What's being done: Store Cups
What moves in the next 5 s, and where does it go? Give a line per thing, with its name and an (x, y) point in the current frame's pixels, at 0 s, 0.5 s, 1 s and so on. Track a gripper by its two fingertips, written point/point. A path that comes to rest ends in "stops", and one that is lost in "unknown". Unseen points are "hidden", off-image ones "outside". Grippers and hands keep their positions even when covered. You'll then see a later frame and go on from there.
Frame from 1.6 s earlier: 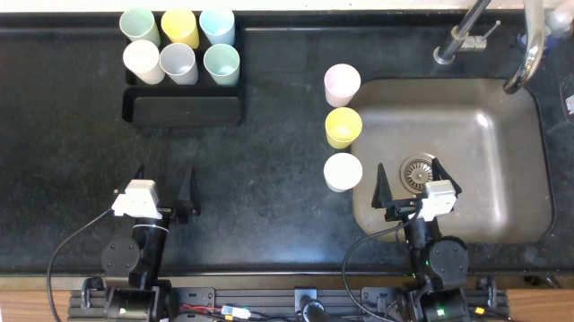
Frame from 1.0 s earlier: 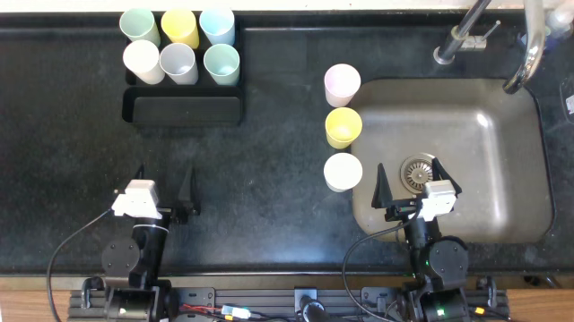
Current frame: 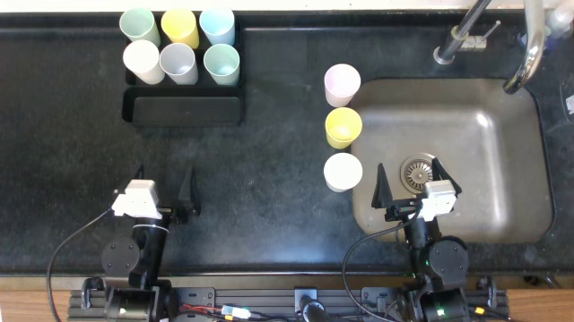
pink cup: (342, 85) (342, 85) (342, 85) (342, 85) (330, 82) (269, 68) (208, 54) (155, 52) (129, 98) stops
left gripper: (143, 164)/(192, 165) (136, 117)/(190, 123) (157, 68)/(213, 81) (270, 27)/(315, 56) (292, 55)/(330, 77) (239, 52)/(265, 67) (186, 49)/(201, 56) (139, 55)/(145, 57) (117, 100)/(123, 102) (118, 94)/(124, 96) (117, 95)/(124, 97)

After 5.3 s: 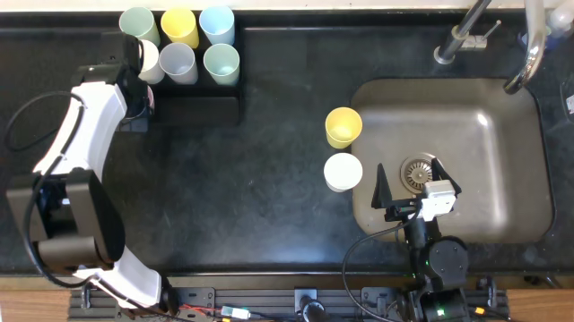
yellow cup: (343, 128) (343, 128) (343, 128) (343, 128) (342, 128) (332, 118) (283, 69) hidden hidden (177, 97) (177, 98)
left gripper: (117, 95)/(124, 97) (107, 93)/(135, 100) (145, 23)/(184, 36) (299, 89)/(329, 113) (318, 109)/(340, 126) (315, 107)/(321, 111) (265, 61)/(270, 65) (184, 79)/(191, 82) (160, 88)/(166, 90) (161, 92)/(167, 94) (154, 92)/(176, 98)

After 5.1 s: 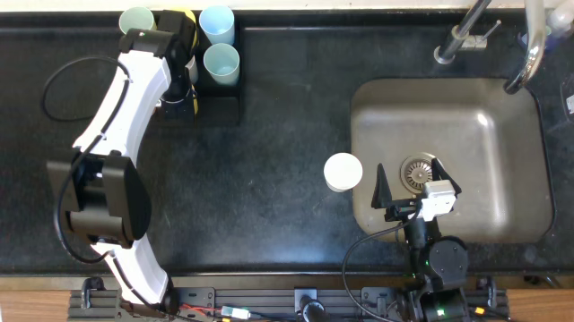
left gripper: (152, 91)/(178, 98) (141, 84)/(171, 91) (103, 27)/(154, 29) (120, 104)/(181, 109) (142, 154)/(196, 162) (150, 160)/(201, 168) stops
right gripper: (380, 163)/(435, 158) (380, 163)/(435, 158) (380, 163)/(435, 158) (380, 163)/(435, 158) (380, 163)/(435, 158) (380, 163)/(435, 158) (380, 163)/(434, 158) (377, 165)/(430, 159) (376, 165)/(426, 147) (354, 175)/(408, 159) (351, 170)/(397, 153)

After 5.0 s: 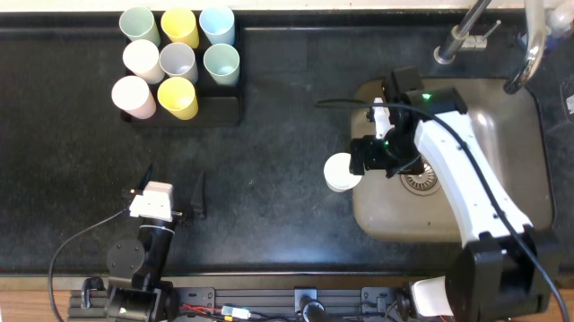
white cup: (343, 172) (343, 172) (341, 169) (308, 142) (229, 85) (222, 101) (223, 97) (224, 104) (220, 99) stops
right gripper: (351, 170)/(397, 153) (352, 165)/(388, 150) (352, 165)/(363, 159) (320, 138)/(326, 134) (245, 80)/(250, 76) (239, 95)/(244, 91) (239, 91)/(244, 88) (237, 98)/(246, 92) (231, 92)/(255, 76) (359, 67)/(409, 50) (396, 141)/(453, 137)

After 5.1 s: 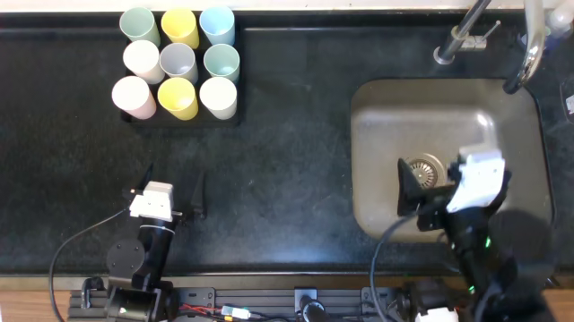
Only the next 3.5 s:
right gripper: (400, 159)/(457, 157) (392, 163)/(455, 154) (384, 161)/(440, 155) stops

